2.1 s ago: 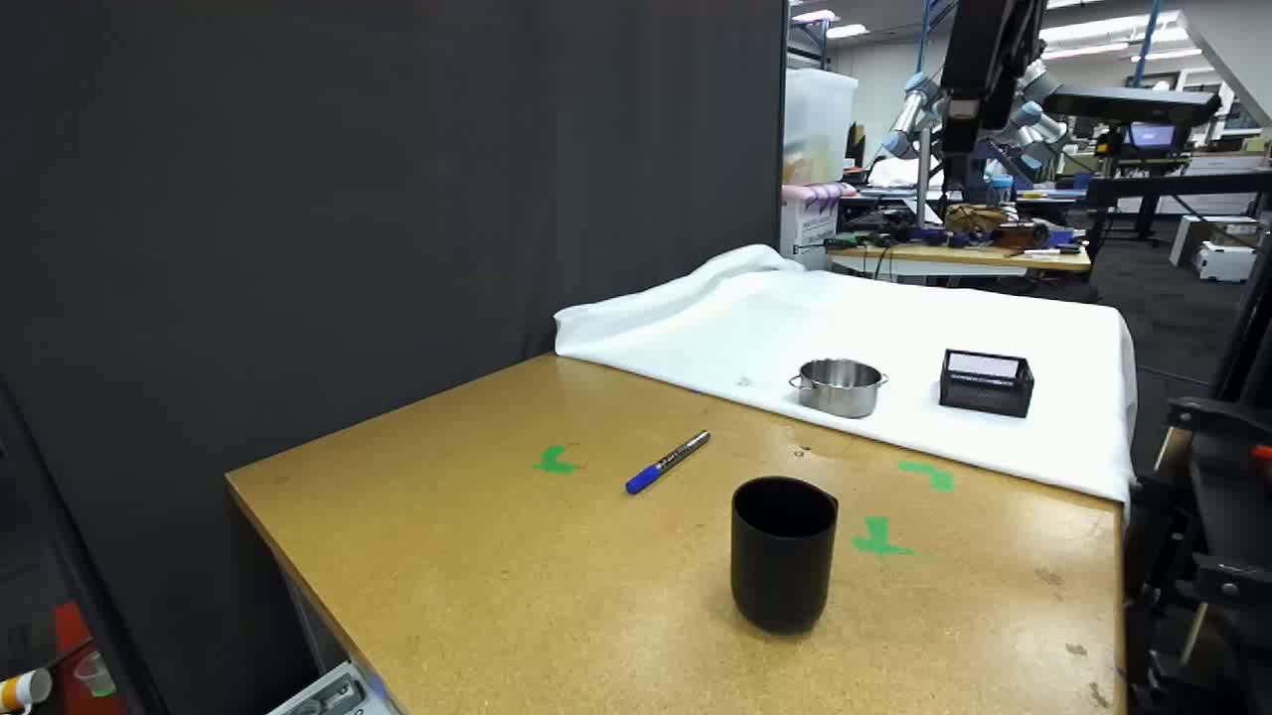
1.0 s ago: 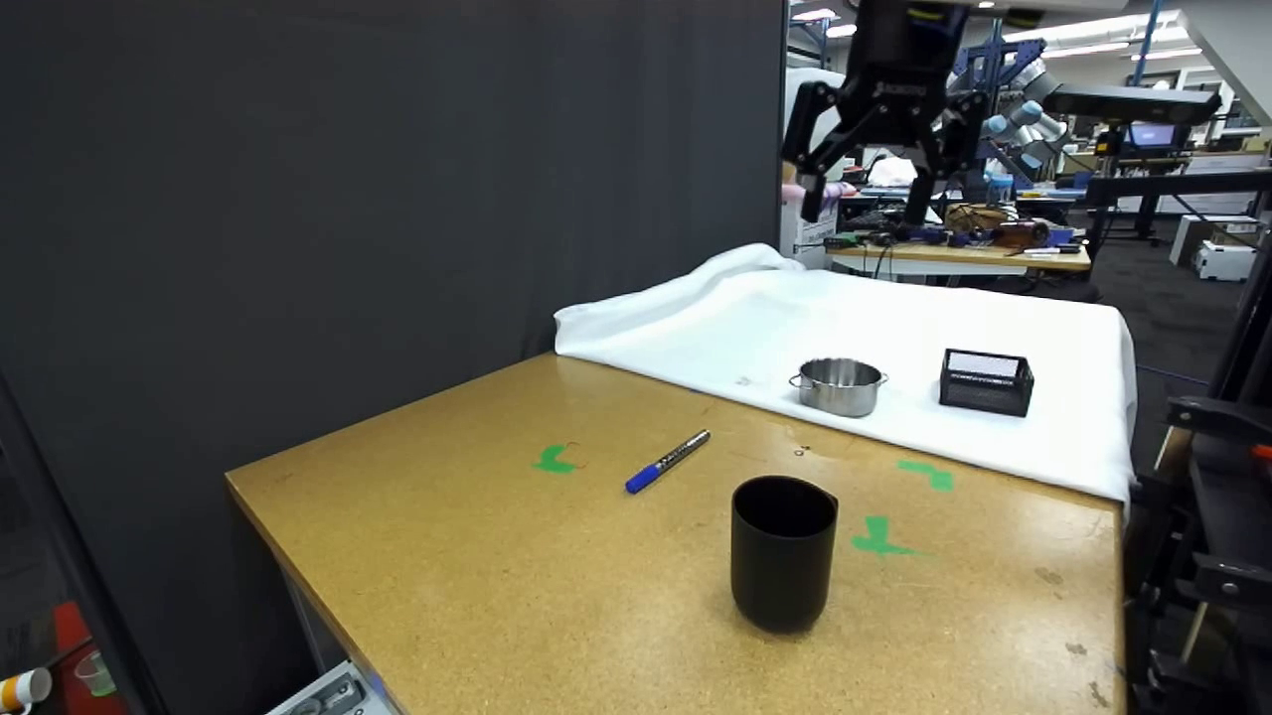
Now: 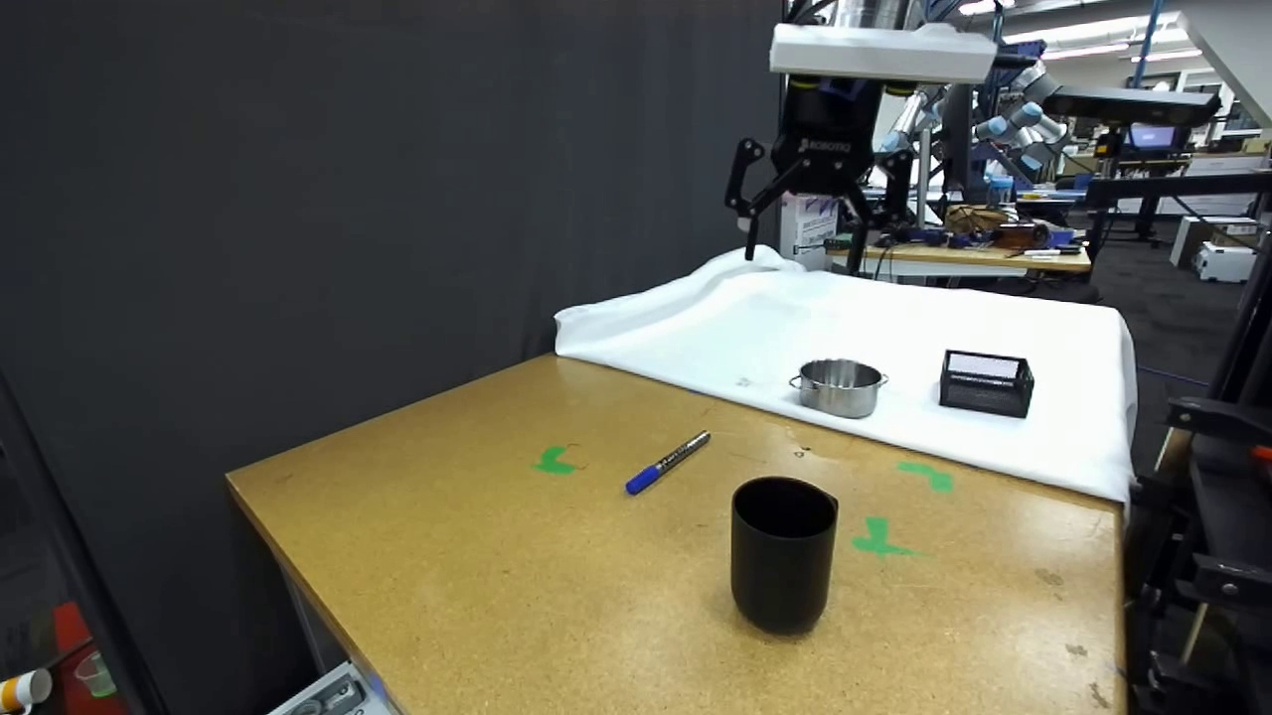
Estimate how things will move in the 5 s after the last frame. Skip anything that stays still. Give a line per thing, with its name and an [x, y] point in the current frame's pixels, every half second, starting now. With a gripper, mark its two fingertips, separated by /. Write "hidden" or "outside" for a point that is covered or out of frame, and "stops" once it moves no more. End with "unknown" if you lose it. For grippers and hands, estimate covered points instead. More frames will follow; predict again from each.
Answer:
blue-capped marker: [668, 463] [668, 463] [668, 463] [668, 463] [668, 463] [668, 463] [668, 463] [668, 463] [664, 461] [651, 451] [639, 424]
gripper: [846, 269]/[752, 259] [764, 319]/[681, 301] [738, 374]/[664, 353] [710, 396]/[647, 372] [709, 401]/[648, 378] [716, 426]/[655, 405] [698, 444]/[640, 422] [696, 466]/[642, 446] [671, 468]/[636, 453] [654, 463]/[645, 459] [646, 443]/[637, 440]

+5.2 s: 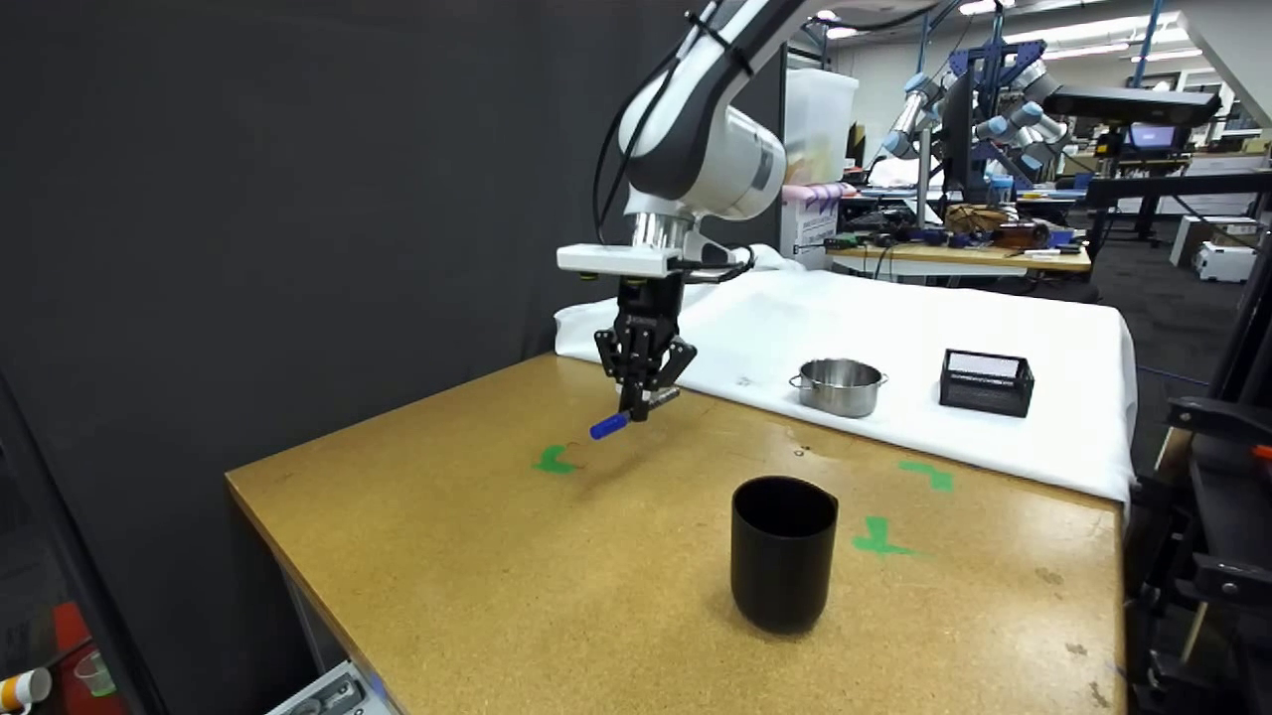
blue-capped marker: [634, 413] [650, 399] [664, 387] [664, 386] [667, 381] [733, 373] [809, 403] [847, 449] [783, 506] [774, 534] [773, 536]
gripper: [637, 421]/[627, 418] [647, 402]/[633, 399] [670, 395]/[655, 392] [672, 400]/[656, 397] [671, 400]/[654, 397] [733, 369]/[713, 367] [836, 422]/[812, 420] [864, 458]/[837, 456] [794, 511]/[771, 509] [787, 495]/[713, 485] [756, 442]/[653, 425]

